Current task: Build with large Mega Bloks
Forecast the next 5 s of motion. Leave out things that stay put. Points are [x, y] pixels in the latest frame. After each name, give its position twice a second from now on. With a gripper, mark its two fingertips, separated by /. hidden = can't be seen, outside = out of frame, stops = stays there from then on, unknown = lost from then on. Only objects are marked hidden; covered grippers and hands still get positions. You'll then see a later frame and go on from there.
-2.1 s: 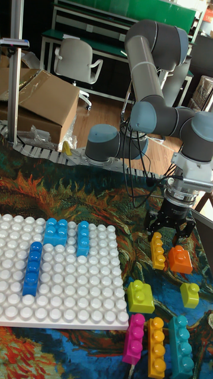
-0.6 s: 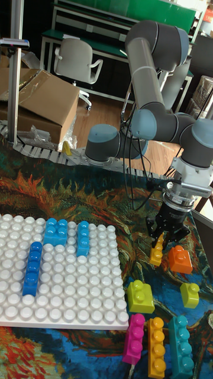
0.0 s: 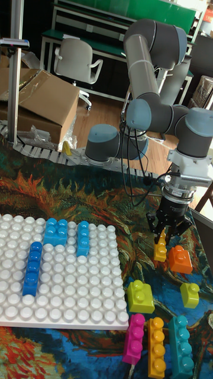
yellow four-stud block: [160, 244] [150, 240] [141, 237] [134, 236] [125, 235] [119, 234] [117, 235] [115, 236] [115, 237] [115, 237] [114, 238]
black two-finger gripper: [156, 243]/[167, 244] [147, 239]/[158, 240] [138, 237]/[149, 237] [131, 236]/[142, 236] [121, 235]/[132, 235] [114, 234]/[125, 235] [113, 235]/[124, 236] [111, 236]/[122, 236] [111, 237]/[122, 237] [111, 238]/[121, 238] [108, 238]/[124, 236]

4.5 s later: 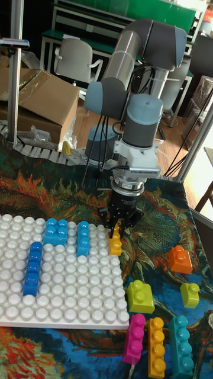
black two-finger gripper: [111, 238]/[121, 238] [108, 238]/[124, 236] [104, 238]/[127, 235] [111, 236]/[124, 234] [118, 234]/[121, 234] [117, 237]/[120, 237] [116, 238]/[119, 238] [117, 237]/[119, 237] [117, 235]/[119, 235] [117, 233]/[119, 233] [117, 231]/[119, 231]

